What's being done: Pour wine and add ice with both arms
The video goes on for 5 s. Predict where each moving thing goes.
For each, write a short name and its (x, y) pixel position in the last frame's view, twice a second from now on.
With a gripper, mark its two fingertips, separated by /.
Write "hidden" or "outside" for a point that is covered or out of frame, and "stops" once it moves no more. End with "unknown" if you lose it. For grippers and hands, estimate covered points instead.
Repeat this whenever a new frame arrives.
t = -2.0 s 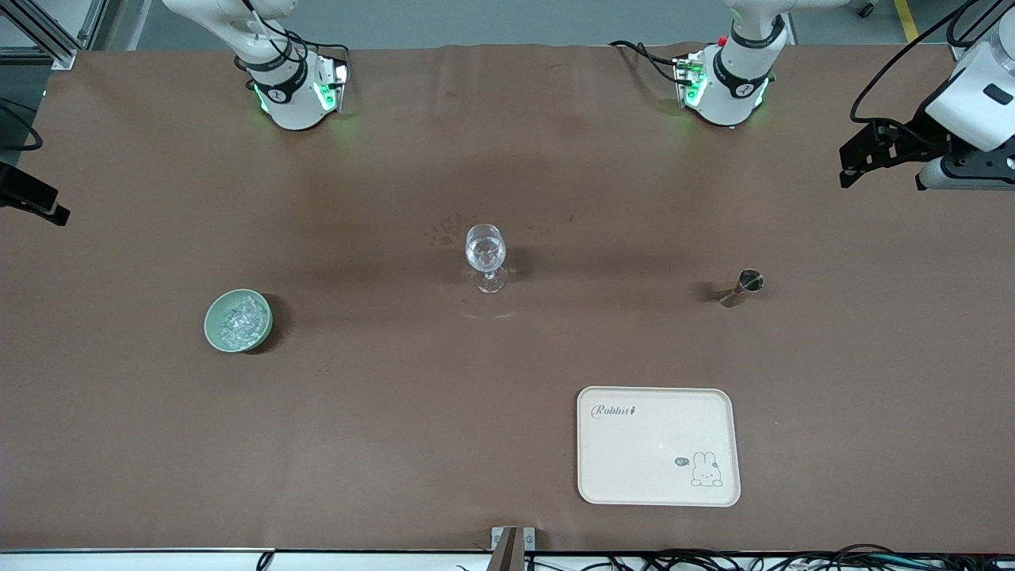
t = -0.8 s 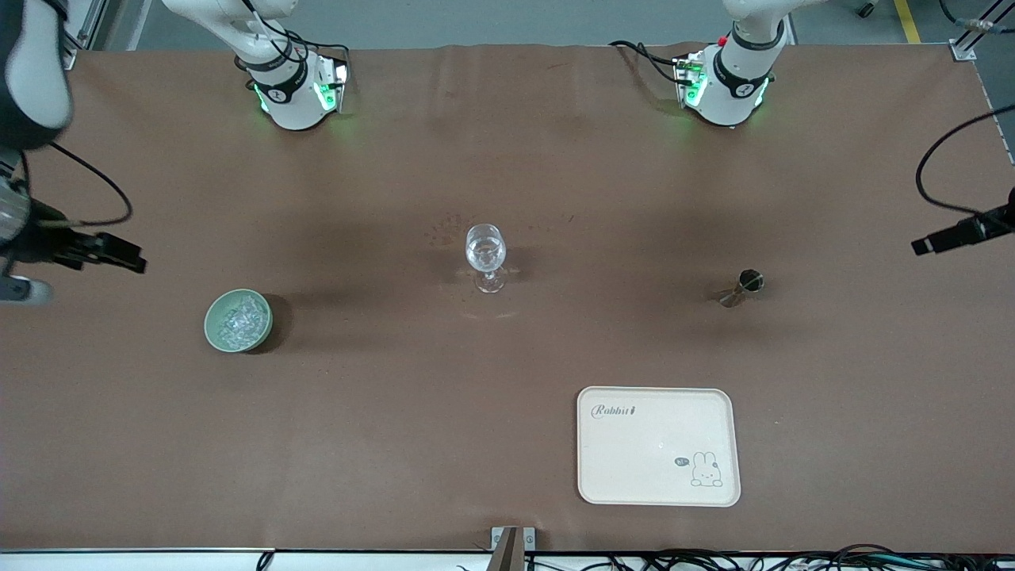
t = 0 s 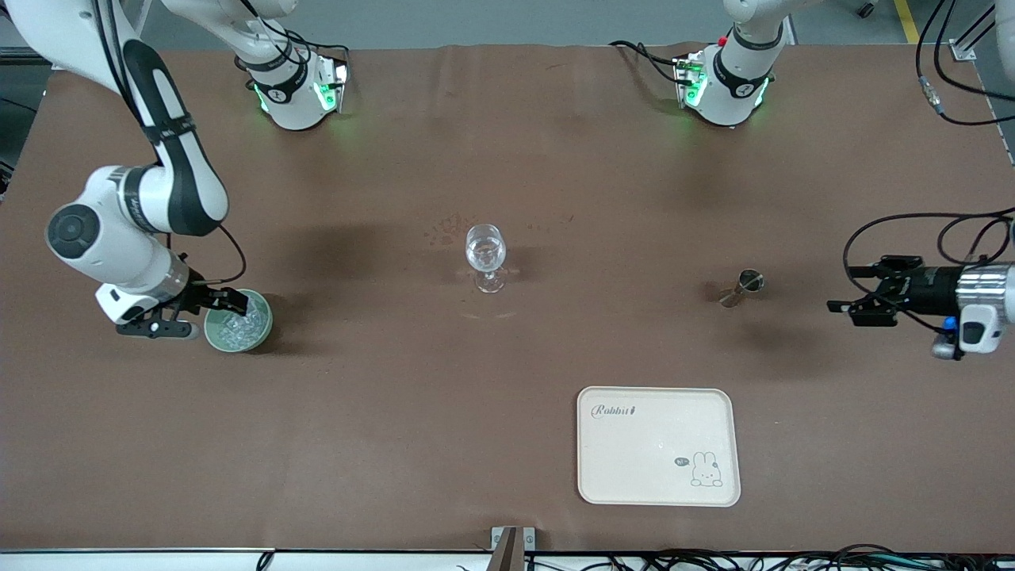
metal jigger: (742, 287) (742, 287) (742, 287) (742, 287) (742, 287) (742, 287) (742, 287) (741, 288) (736, 290) (718, 292) (691, 296)
clear ice cube: (244, 324) (244, 324) (244, 324) (244, 324) (244, 324) (244, 324) (244, 324) (244, 324) (216, 327) (139, 308) (53, 239)
robot's left gripper: (830, 305)/(849, 273) (800, 312)/(813, 280) (771, 318)/(780, 287) (751, 317)/(759, 289) (741, 313)/(748, 285) (735, 307)/(743, 281) (731, 304)/(739, 280) (731, 299)/(736, 284) (732, 294)/(734, 286) (709, 298)/(712, 290) (685, 302)/(687, 294)
robot's right gripper: (198, 310)/(241, 311) (217, 317)/(249, 318) (223, 317)/(249, 318) (224, 320)/(249, 321) (225, 320)/(249, 321) (228, 320)/(250, 320) (232, 320)/(248, 320) (234, 320)/(246, 321) (220, 319)/(232, 320) (142, 300)/(156, 302) (48, 228)/(65, 230)

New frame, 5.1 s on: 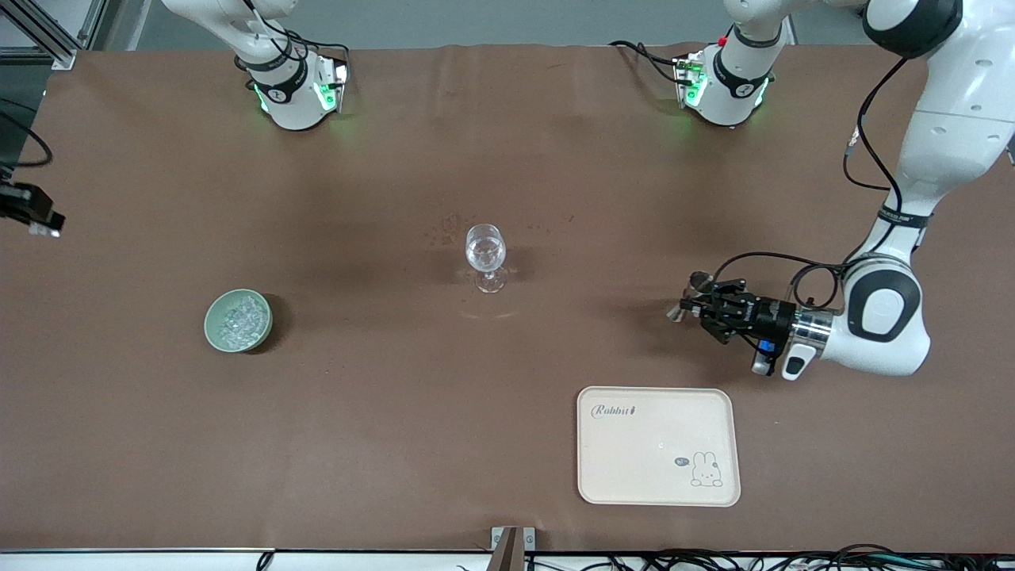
metal jigger: (688, 297) (611, 279) (546, 256) (512, 228) (503, 230) (501, 232) (499, 233) (497, 235) (499, 241) (542, 283) (621, 346)
clear ice cube: (44, 230) (40, 219) (40, 217) (40, 217) (40, 217) (40, 217) (40, 217) (40, 217) (45, 217) (121, 223) (298, 235)
robot's left gripper: (678, 302)/(681, 294) (600, 289)/(603, 279) (540, 266)/(544, 256) (517, 241)/(521, 231) (513, 242)/(516, 231) (515, 244)/(517, 233) (515, 243)/(516, 232) (517, 249)/(519, 239) (499, 241)/(501, 230) (546, 294)/(547, 282) (617, 360)/(617, 347)
robot's right gripper: (41, 218)/(59, 220) (38, 209)/(56, 211) (38, 210)/(56, 212) (37, 210)/(55, 212) (38, 210)/(55, 212) (38, 210)/(56, 212) (39, 210)/(56, 212) (39, 210)/(56, 212) (41, 210)/(59, 212) (106, 211)/(124, 212) (305, 234)/(320, 237)

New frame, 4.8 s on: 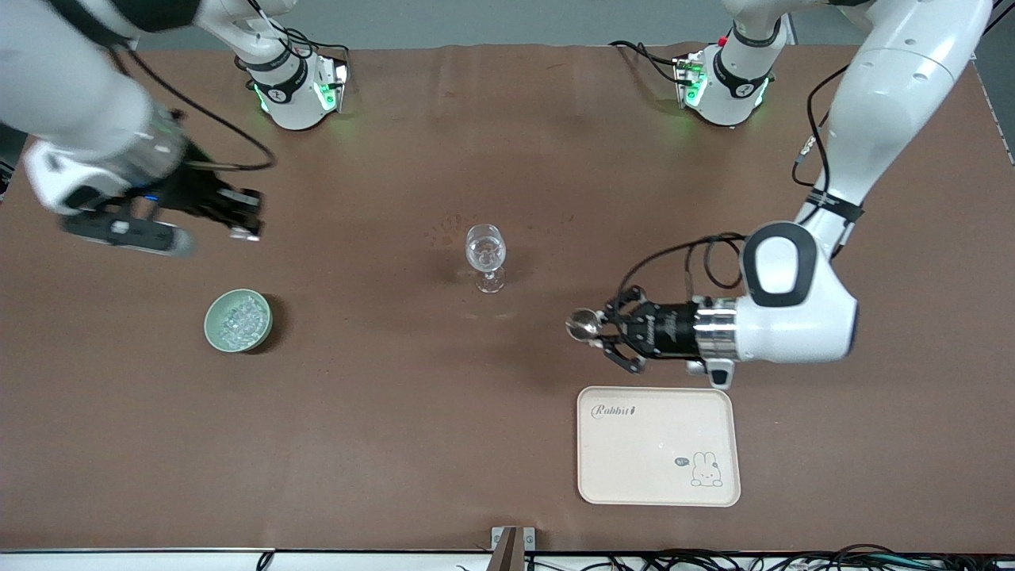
metal jigger: (585, 327) (696, 388) (696, 415) (696, 442) (696, 450) stops
clear ice cube: (244, 233) (415, 240) (448, 241) (481, 242) (489, 247) stops
robot's left gripper: (583, 336)/(583, 324) (690, 399)/(688, 386) (719, 444)/(714, 433) (703, 456)/(698, 446) (693, 459)/(687, 448) (716, 475)/(697, 439) (798, 461)/(784, 415) (824, 408)/(848, 371) (877, 340)/(939, 328) (907, 293)/(984, 291) (894, 230)/(967, 223)
robot's right gripper: (244, 226)/(260, 228) (409, 232)/(423, 236) (470, 219)/(482, 224) (473, 224)/(485, 229) (476, 225)/(488, 229) (476, 225)/(489, 230) (471, 224)/(493, 233) (371, 241)/(421, 263) (126, 227)/(188, 247) outside/(39, 219) outside/(50, 213)

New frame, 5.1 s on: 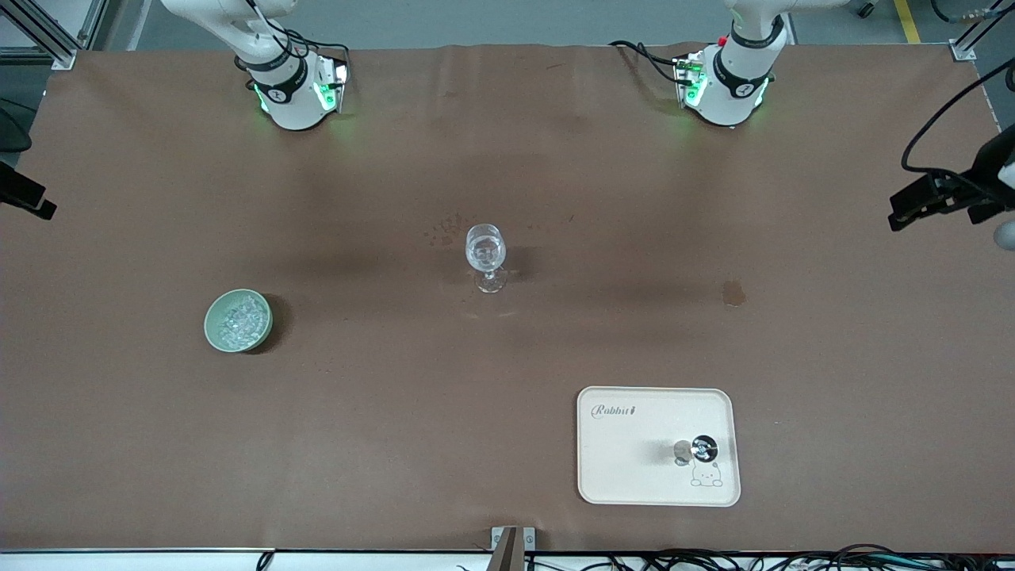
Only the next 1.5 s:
robot's left gripper: (894, 224)/(966, 218) (880, 182)/(949, 176) (848, 180)/(917, 180) unknown
robot's right gripper: outside/(51, 213) (1, 205)/(66, 213) (7, 202)/(72, 210) unknown

